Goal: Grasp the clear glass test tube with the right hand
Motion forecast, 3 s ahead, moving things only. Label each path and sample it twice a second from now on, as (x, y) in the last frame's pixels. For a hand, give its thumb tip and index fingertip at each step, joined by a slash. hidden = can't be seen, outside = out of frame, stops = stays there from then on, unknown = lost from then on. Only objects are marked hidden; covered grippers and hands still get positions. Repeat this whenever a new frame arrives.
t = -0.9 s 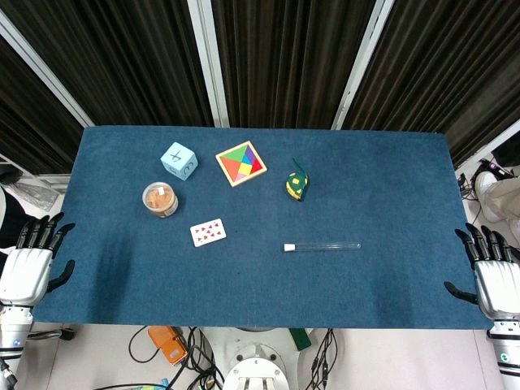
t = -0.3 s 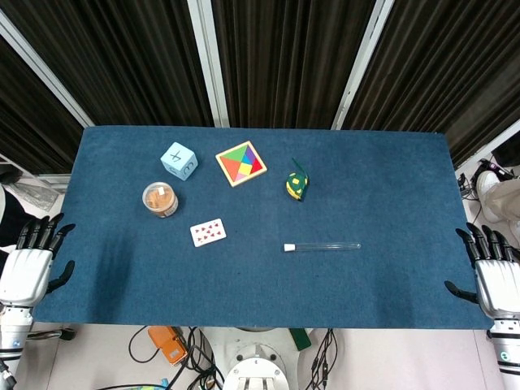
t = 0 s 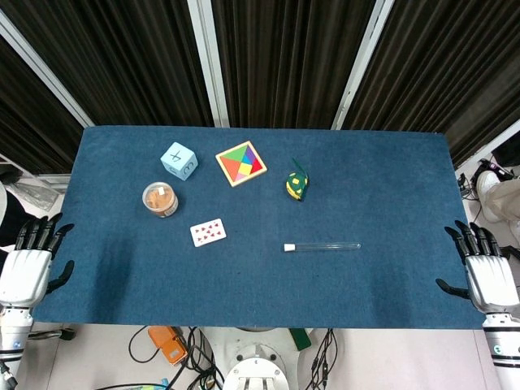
clear glass test tube with white cap: (323, 247) (323, 247) (323, 247) (323, 247) (322, 247) (319, 243) (313, 233)
right robot hand: (437, 280)/(446, 228) (375, 261)/(365, 223) (326, 266)/(316, 240) (318, 254)/(314, 238) (313, 253)/(312, 241) (307, 248)/(306, 239) (301, 241)/(297, 230)

